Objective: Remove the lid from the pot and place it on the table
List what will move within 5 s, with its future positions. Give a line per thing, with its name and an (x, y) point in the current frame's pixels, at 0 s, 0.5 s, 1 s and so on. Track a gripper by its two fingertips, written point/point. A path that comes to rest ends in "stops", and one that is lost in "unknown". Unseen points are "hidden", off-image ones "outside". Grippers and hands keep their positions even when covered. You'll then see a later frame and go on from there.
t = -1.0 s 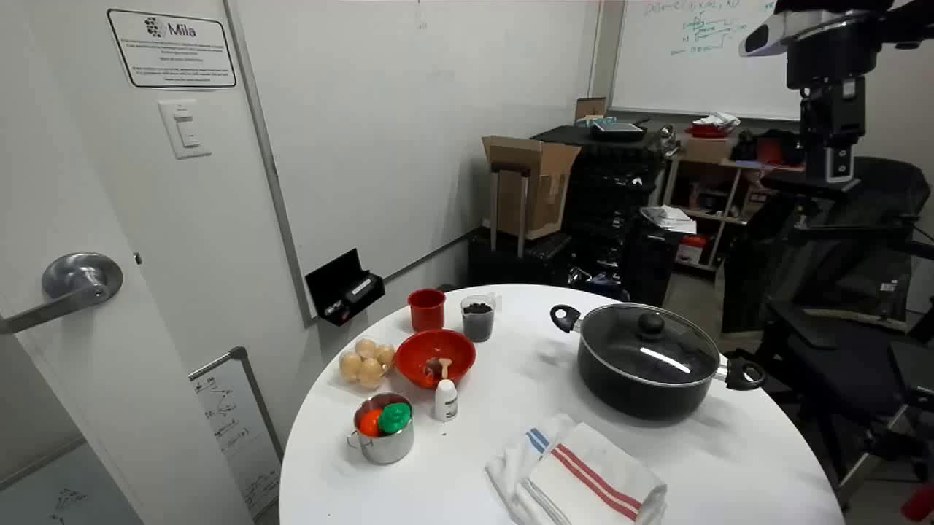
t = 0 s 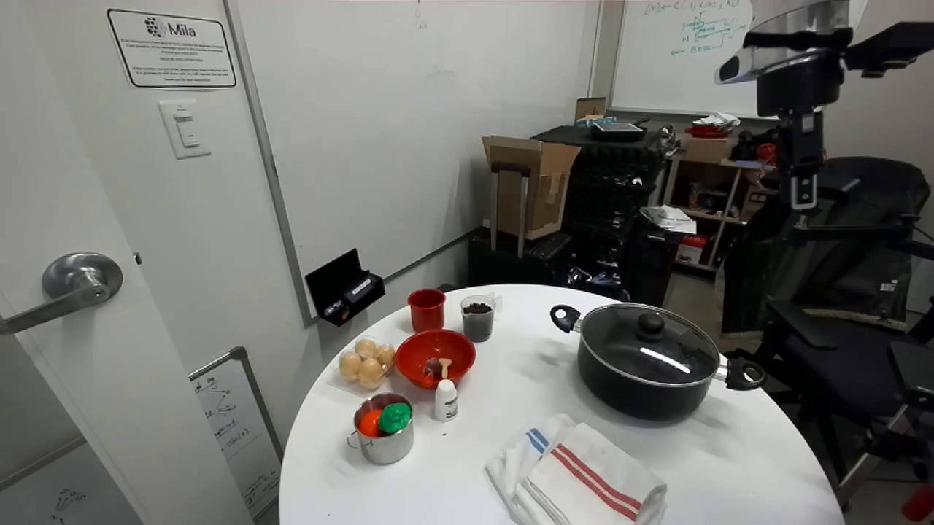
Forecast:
gripper: (790, 201)/(800, 210) (743, 231)/(733, 246) (720, 255)/(699, 269) (703, 279)/(675, 293) (691, 292)/(659, 305) (679, 299)/(646, 312) (674, 310)/(640, 323) (670, 315)/(637, 328) (661, 322)/(642, 329) stops

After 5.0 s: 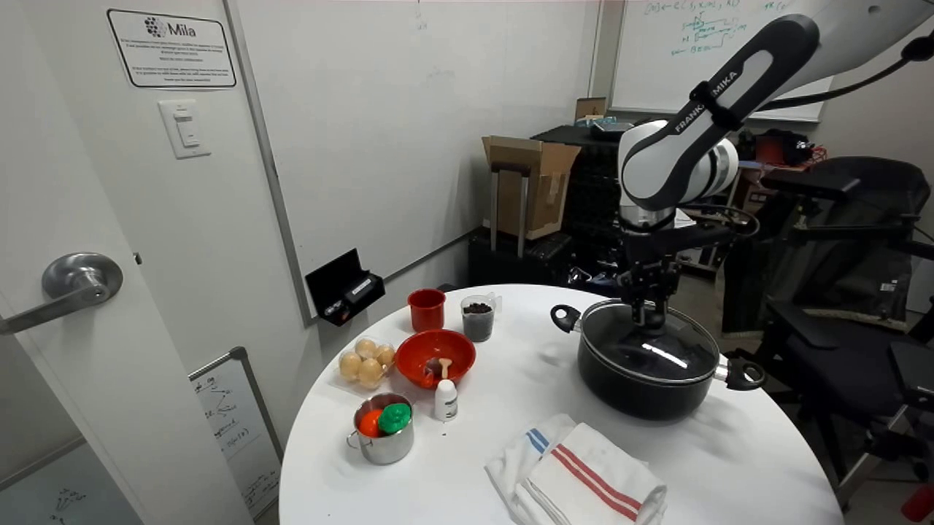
glass pot lid with black knob: (649, 338) (649, 330) (642, 336) (630, 344) (614, 363) (602, 392) (586, 412) (569, 427) (555, 441) (551, 449) (549, 452)
gripper: (661, 318)/(642, 324) (662, 310)/(643, 316) (653, 311)/(635, 319) (638, 315)/(623, 327) (619, 328)/(607, 344) (605, 353)/(596, 373) (587, 371)/(581, 393) (571, 385)/(566, 407) (557, 401)/(552, 424) (549, 412)/(545, 434) (546, 413)/(541, 435)

